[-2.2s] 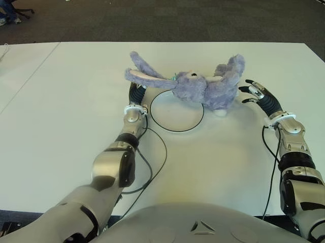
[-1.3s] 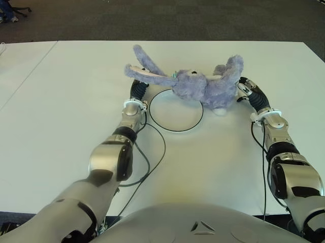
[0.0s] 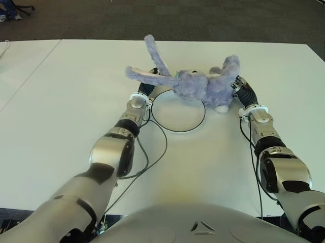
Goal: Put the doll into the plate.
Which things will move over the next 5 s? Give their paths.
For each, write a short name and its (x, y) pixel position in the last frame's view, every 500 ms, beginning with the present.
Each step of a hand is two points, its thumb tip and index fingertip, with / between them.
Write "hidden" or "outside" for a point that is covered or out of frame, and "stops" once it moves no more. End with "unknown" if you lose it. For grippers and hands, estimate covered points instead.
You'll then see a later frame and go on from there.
purple plush bunny doll: (199, 84) (198, 84) (196, 85) (199, 88) (199, 88) (200, 88) (199, 85) (200, 80) (201, 75) (203, 74) (205, 74)
left robot hand: (164, 73)/(156, 68) (171, 69)/(161, 67) (191, 70)/(181, 70) (200, 75)/(192, 74) (202, 76)/(194, 75) (204, 76)/(196, 74) (204, 70)/(198, 65) (206, 55)/(198, 50) (209, 41)/(197, 34) (209, 38)/(197, 33) (209, 35)/(196, 32)
right robot hand: (227, 92)/(229, 79) (223, 90)/(226, 77) (220, 86)/(223, 74) (218, 84)/(223, 72) (218, 83)/(223, 71) (218, 81)/(223, 70) (218, 76)/(225, 65) (221, 66)/(232, 54) (223, 57)/(239, 43) (226, 55)/(241, 43) (228, 54)/(242, 42)

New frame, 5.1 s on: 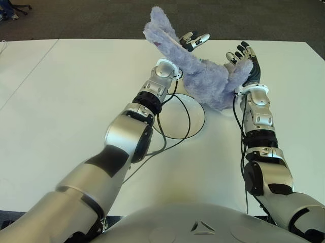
purple plush bunny doll: (205, 74) (207, 70) (209, 61) (208, 68) (205, 86) (203, 101) (203, 104) stops
left robot hand: (209, 35)/(196, 32) (213, 28)/(199, 24) (221, 15)/(206, 10) (216, 31)/(204, 23) (203, 64)/(197, 53) (192, 92)/(190, 79) (191, 96)/(188, 83) (191, 98)/(189, 86) (191, 97)/(191, 86) (190, 96)/(195, 84) (189, 95)/(195, 86)
right robot hand: (228, 54)/(243, 42) (228, 49)/(244, 38) (231, 36)/(248, 23) (230, 44)/(246, 31) (226, 66)/(237, 53) (223, 84)/(231, 72) (222, 86)/(231, 74) (222, 88)/(230, 76) (220, 89)/(227, 79) (219, 91)/(225, 83) (218, 92)/(223, 86)

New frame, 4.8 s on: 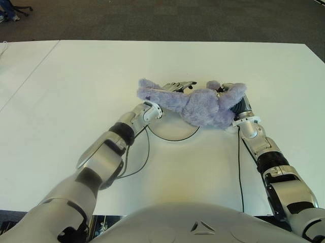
purple plush bunny doll: (203, 105) (203, 103) (201, 100) (201, 99) (202, 98) (202, 93) (203, 90) (203, 87) (199, 77) (198, 71) (200, 69)
white plate with black rim: (173, 117) (174, 117) (176, 125) (176, 129) (177, 132) (177, 132) (178, 132) (178, 131) (174, 128) stops
left robot hand: (190, 95)/(197, 83) (188, 95)/(189, 91) (187, 95)/(186, 91) (187, 95)/(186, 91) (188, 94)/(187, 90) (189, 92)/(187, 88) (189, 91)/(188, 87) (189, 90)/(187, 86) (179, 84)/(177, 79) (163, 77)/(160, 69) (146, 75)/(143, 63)
right robot hand: (218, 92)/(223, 86) (219, 91)/(222, 87) (221, 90)/(223, 86) (222, 88)/(224, 84) (223, 85)/(225, 81) (225, 79)/(227, 73) (226, 72)/(228, 66) (228, 68)/(230, 61) (226, 54)/(229, 45) (228, 45)/(231, 35) (230, 39)/(234, 30)

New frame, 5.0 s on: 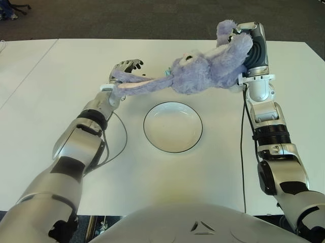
purple plush bunny doll: (200, 69) (199, 70) (190, 75) (178, 84) (168, 92) (167, 93) (167, 96) (172, 97) (175, 99) (173, 100) (170, 101)
white plate with black rim: (173, 127) (173, 127) (173, 127) (174, 127) (174, 128) (174, 129) (174, 130) (175, 130) (175, 130) (172, 123) (170, 117)
left robot hand: (146, 75)/(143, 63) (124, 73)/(109, 51) (121, 94)/(108, 74) (123, 93)/(109, 74) (124, 92)/(110, 74) (125, 91)/(110, 74) (126, 91)/(111, 74) (127, 91)/(113, 74) stops
right robot hand: (230, 39)/(234, 30) (230, 39)/(233, 30) (221, 45)/(222, 37) (203, 55)/(206, 47) (190, 64)/(193, 56) (188, 67)/(192, 60) (189, 73)/(193, 66) (191, 73)/(196, 68) (189, 80)/(196, 77) (180, 98)/(184, 94) (174, 110)/(176, 105)

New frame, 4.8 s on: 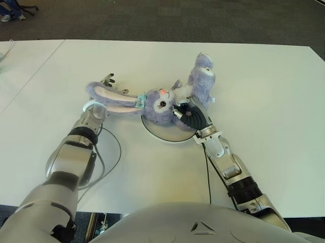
purple plush bunny doll: (171, 101) (170, 102) (172, 101) (174, 99) (176, 99) (180, 100) (182, 100) (183, 97) stops
white plate with black rim: (170, 117) (170, 117) (171, 114) (171, 112) (173, 110) (176, 113) (178, 114) stops
left robot hand: (128, 91)/(114, 74) (128, 92)/(114, 75) (129, 92)/(114, 75) (130, 92)/(115, 75) (130, 92)/(116, 75) (132, 91)/(117, 75) stops
right robot hand: (174, 108)/(177, 103) (173, 112)/(176, 108) (173, 114)/(175, 109) (173, 115)/(175, 110) (172, 118)/(174, 111) (171, 128)/(168, 114) (180, 134)/(167, 113) (205, 132)/(174, 103) (223, 132)/(179, 89) (266, 68)/(209, 38) (290, 61)/(252, 31)

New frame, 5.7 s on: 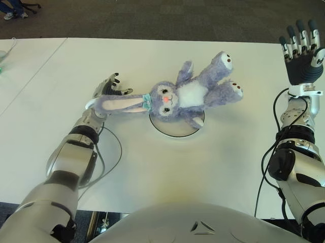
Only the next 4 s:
purple plush bunny doll: (182, 97) (182, 97) (184, 97) (188, 97) (193, 98) (193, 100) (191, 102) stops
white plate with black rim: (177, 114) (177, 114) (178, 114) (181, 114) stops
left robot hand: (133, 91)/(119, 74) (133, 91)/(119, 74) (134, 88)/(119, 73) (136, 78)/(120, 70) (140, 72)/(127, 68) (146, 75)/(135, 69) (152, 78)/(141, 70) (153, 80)/(142, 70) (153, 82)/(142, 70)
right robot hand: (323, 51)/(311, 20) (270, 70)/(269, 48) (230, 85)/(237, 69) (220, 89)/(229, 74) (215, 90)/(226, 75) (215, 85)/(228, 74) (214, 82)/(228, 73) stops

